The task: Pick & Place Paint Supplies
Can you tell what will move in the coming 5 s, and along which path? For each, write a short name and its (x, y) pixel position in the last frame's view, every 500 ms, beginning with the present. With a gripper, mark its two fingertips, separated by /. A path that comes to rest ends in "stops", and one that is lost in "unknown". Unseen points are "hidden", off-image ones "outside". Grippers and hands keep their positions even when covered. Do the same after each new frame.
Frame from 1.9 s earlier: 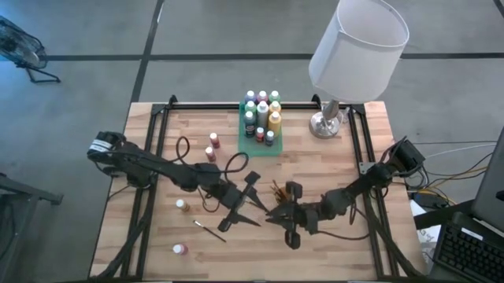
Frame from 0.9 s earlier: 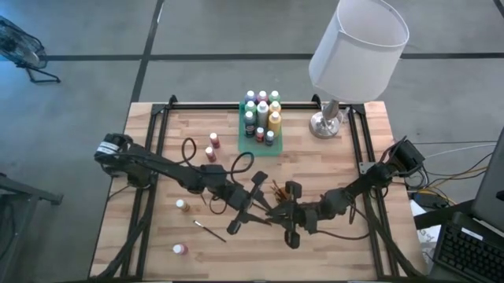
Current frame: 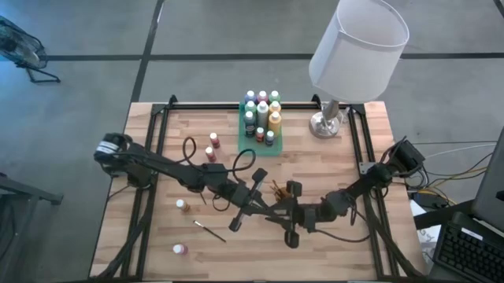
short dark paintbrush: (272, 216) (276, 214) (281, 205) (282, 198) stops
robot's left gripper: (276, 217)/(276, 217) (278, 211)/(278, 212) (280, 200)/(280, 201) (284, 193)/(284, 193) (289, 195)/(289, 195) (289, 196)/(289, 197) (287, 195)/(287, 195) (288, 192)/(287, 201) (273, 181)/(271, 191) (240, 181)/(238, 191) (236, 190)/(234, 199)
robot's right gripper: (265, 214)/(265, 207) (265, 214)/(268, 197) (274, 213)/(276, 199) (298, 195)/(301, 185) (305, 184)/(308, 176) stops

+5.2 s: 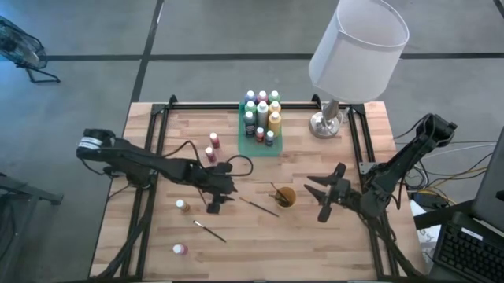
brown paintbrush with gold ferrule: (258, 207) (258, 207) (258, 207) (258, 207) (254, 206) (253, 209) (252, 223) (264, 228) (276, 221) (279, 225) (281, 224)
robot's left gripper: (238, 192)/(236, 200) (241, 196)/(240, 203) (243, 195)/(242, 202) (242, 198)/(242, 199) (236, 199)/(236, 199) (233, 200)/(233, 200) (235, 204)/(235, 204) (255, 209)/(255, 209) (268, 212)/(268, 212) (271, 216)/(271, 216) (272, 215)/(272, 215)
robot's right gripper: (305, 184)/(307, 178) (305, 183)/(306, 179) (305, 183)/(307, 179) (304, 185)/(307, 178) (304, 185)/(307, 177) (304, 186)/(307, 178) (305, 184)/(307, 179) (302, 194)/(303, 192) (300, 218)/(298, 212) (296, 219)/(293, 209) (280, 224)/(277, 213)

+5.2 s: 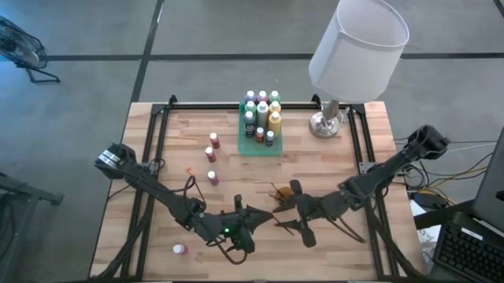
brown paintbrush with gold ferrule: (282, 224) (282, 224) (278, 219) (278, 219) (278, 215) (278, 210) (279, 205) (278, 186) (280, 182) (283, 187) (286, 190)
robot's left gripper: (272, 214)/(272, 214) (272, 214)/(272, 214) (272, 214)/(272, 214) (272, 217)/(271, 215) (257, 199)/(255, 208) (235, 171)/(233, 180) (226, 169)/(224, 178) (227, 171)/(225, 179) (228, 171)/(226, 180) (230, 174)/(228, 183) (230, 176)/(228, 184)
robot's right gripper: (276, 224)/(274, 213) (272, 221)/(271, 213) (271, 216)/(271, 215) (271, 216)/(271, 216) (272, 216)/(272, 216) (272, 216)/(272, 215) (272, 206)/(272, 205) (273, 175)/(273, 175) (274, 174)/(275, 174) (280, 178)/(280, 178) (282, 181)/(282, 181)

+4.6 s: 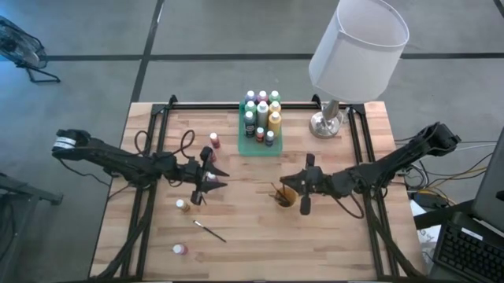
robot's left gripper: (230, 175)/(228, 183) (230, 176)/(228, 184) (230, 176)/(228, 184) (230, 176)/(229, 184) (230, 176)/(229, 184) (230, 176)/(229, 184) (230, 176)/(229, 184) (230, 176)/(229, 184) (227, 149)/(230, 156) (206, 107)/(213, 113) (199, 100)/(206, 104)
robot's right gripper: (280, 179)/(280, 179) (283, 181)/(283, 181) (282, 185)/(282, 185) (277, 190)/(277, 189) (278, 192)/(278, 189) (279, 190)/(281, 182) (291, 178)/(293, 166) (298, 165)/(301, 157) (314, 134)/(317, 132) (325, 119)/(325, 119) (329, 114)/(329, 114)

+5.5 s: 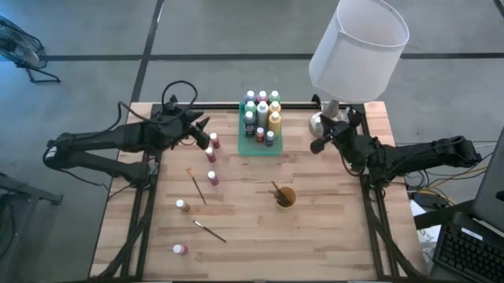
robot's left gripper: (202, 111)/(208, 116) (202, 122)/(208, 126) (186, 132)/(193, 134) (181, 143)/(188, 144) (181, 151)/(192, 153) (181, 160)/(191, 161) (183, 169)/(193, 169) (186, 169)/(195, 169) (186, 170)/(196, 170) (190, 171)/(197, 171) (192, 171)/(195, 171)
robot's right gripper: (320, 115)/(320, 115) (304, 137)/(304, 137) (308, 134)/(308, 134) stops

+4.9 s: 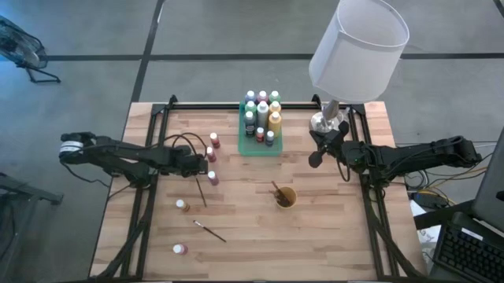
paintbrush with orange bristles: (199, 188) (202, 188) (197, 190) (197, 182) (200, 171) (222, 164) (238, 165) (251, 170) (264, 175) (262, 176) (260, 177)
robot's left gripper: (192, 171)/(195, 171) (194, 170)/(194, 170) (196, 166)/(196, 167) (196, 157)/(196, 157) (197, 145)/(197, 145) (215, 138)/(215, 139) (247, 144)/(247, 144) (265, 148)/(265, 148) (269, 160)/(269, 160) (268, 164)/(268, 164) (267, 167)/(267, 167)
robot's right gripper: (310, 132)/(310, 132) (310, 132)/(310, 132) (310, 132)/(310, 132) (310, 132)/(310, 132) (310, 132)/(310, 132) (306, 133)/(306, 133) (294, 154)/(294, 154) (286, 161)/(286, 154) (279, 171)/(277, 160) (265, 177)/(263, 167) (261, 175)/(260, 172)

